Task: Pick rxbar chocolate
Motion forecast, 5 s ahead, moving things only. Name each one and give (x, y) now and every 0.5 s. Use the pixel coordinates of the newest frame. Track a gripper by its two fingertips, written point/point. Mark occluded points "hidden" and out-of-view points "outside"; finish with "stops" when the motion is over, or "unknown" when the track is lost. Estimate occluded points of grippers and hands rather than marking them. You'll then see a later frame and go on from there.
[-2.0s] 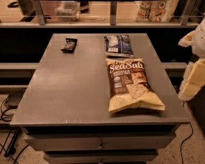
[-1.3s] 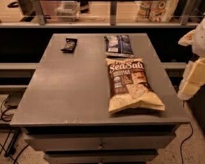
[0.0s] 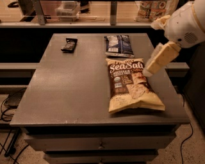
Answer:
robot gripper: (146, 74)/(152, 26) (135, 68)/(143, 21) (123, 66)/(132, 23) (110, 66)/(121, 27) (100, 64)/(112, 30) (91, 61)/(105, 31) (82, 58)/(97, 33) (78, 57)/(93, 33) (74, 56)/(88, 34) (69, 55)/(84, 35) (64, 55)/(78, 35)

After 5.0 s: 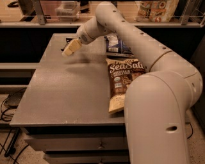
robot gripper: (64, 55)/(78, 35) (62, 54)/(76, 36) (63, 54)/(77, 37) (62, 53)/(76, 39) (61, 53)/(73, 41) (62, 52)/(69, 44) (62, 51)/(65, 46) stops

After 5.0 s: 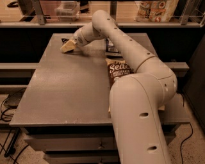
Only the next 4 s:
black chocolate rxbar: (67, 45) (67, 45) (67, 45) (67, 45) (67, 45) (66, 45) (67, 43) (63, 31) (60, 18)
robot gripper: (62, 51)/(65, 46) (62, 51)/(65, 46) (62, 51)/(65, 46) (62, 51)/(65, 47) (61, 51)/(64, 47) (61, 51)/(64, 48) (62, 49)/(64, 46) (59, 38)/(61, 35) (57, 27)/(59, 23)

